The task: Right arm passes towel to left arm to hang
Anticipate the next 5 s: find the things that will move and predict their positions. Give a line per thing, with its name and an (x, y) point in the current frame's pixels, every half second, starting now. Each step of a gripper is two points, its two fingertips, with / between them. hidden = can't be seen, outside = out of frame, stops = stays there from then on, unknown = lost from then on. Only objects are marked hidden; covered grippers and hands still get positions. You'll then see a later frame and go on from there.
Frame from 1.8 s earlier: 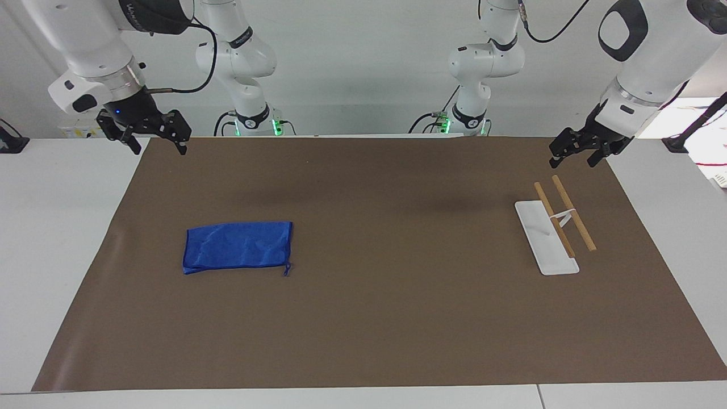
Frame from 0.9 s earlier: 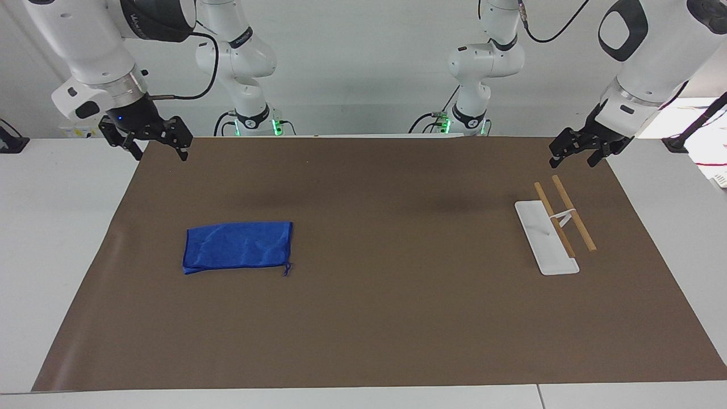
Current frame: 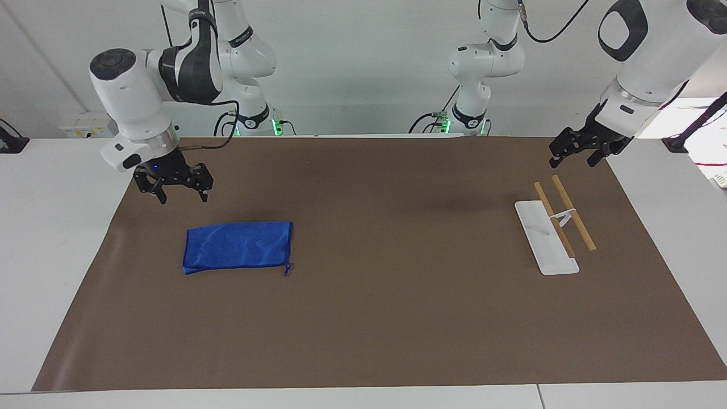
blue towel: (237, 247) (237, 247) (238, 247) (239, 246) (241, 244) (241, 242) (278, 241) (360, 235) (419, 215) (437, 203) (442, 199)
robot's left gripper: (555, 165)/(590, 164) (555, 165)/(590, 164) (555, 165)/(590, 164) (555, 165)/(590, 164) (555, 165)/(590, 164) (555, 165)/(590, 164) (555, 165)/(590, 164) (549, 167)/(582, 164) (519, 181)/(543, 171) (488, 209)/(491, 187) (473, 228)/(462, 201)
robot's right gripper: (163, 199)/(201, 198) (191, 240)/(226, 234) (208, 244)/(240, 237) (216, 245)/(246, 238) (230, 244)/(236, 243) (223, 229)/(227, 228) (269, 219)/(273, 218) (357, 228)/(360, 229) (413, 205)/(414, 206) (438, 189)/(440, 189) (440, 188)/(441, 188)

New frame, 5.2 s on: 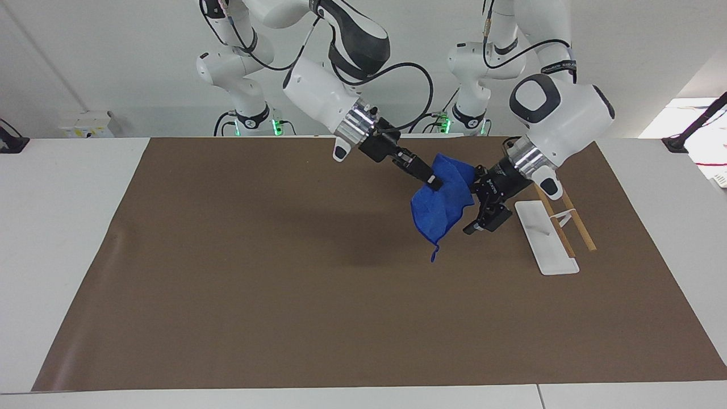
blue towel: (442, 199) (442, 200) (441, 202) (449, 220) (486, 237) (536, 235) (568, 222) (574, 219) (574, 220) (570, 224) (560, 230)
robot's left gripper: (467, 231)/(455, 204) (461, 230)/(453, 212) (455, 223)/(455, 223) (467, 225)/(467, 224) (506, 229)/(506, 229) (565, 223)/(565, 223) (604, 206)/(603, 206) (624, 203)/(623, 202) (622, 207)/(622, 207) (620, 213)/(611, 205) (637, 208)/(617, 189)
robot's right gripper: (440, 188)/(441, 188) (440, 189)/(441, 189) (439, 190)/(440, 190) (437, 191)/(439, 192) (388, 219)/(405, 219) (300, 249)/(332, 250) (223, 241)/(260, 242) (166, 203)/(205, 206) (135, 165)/(178, 167) (139, 159)/(182, 161) (146, 159)/(188, 160)

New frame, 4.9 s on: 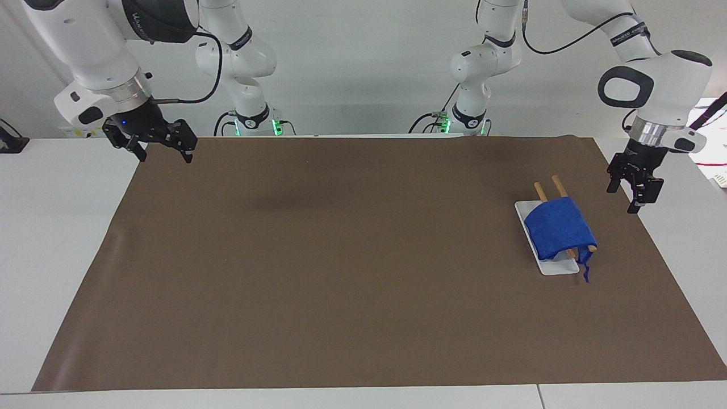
robot's left gripper: (633, 211)/(613, 193) (629, 205)/(616, 185) (593, 209)/(601, 192) (566, 185)/(594, 178) (552, 164)/(588, 164) (551, 157)/(587, 158) (553, 158)/(591, 159) stops

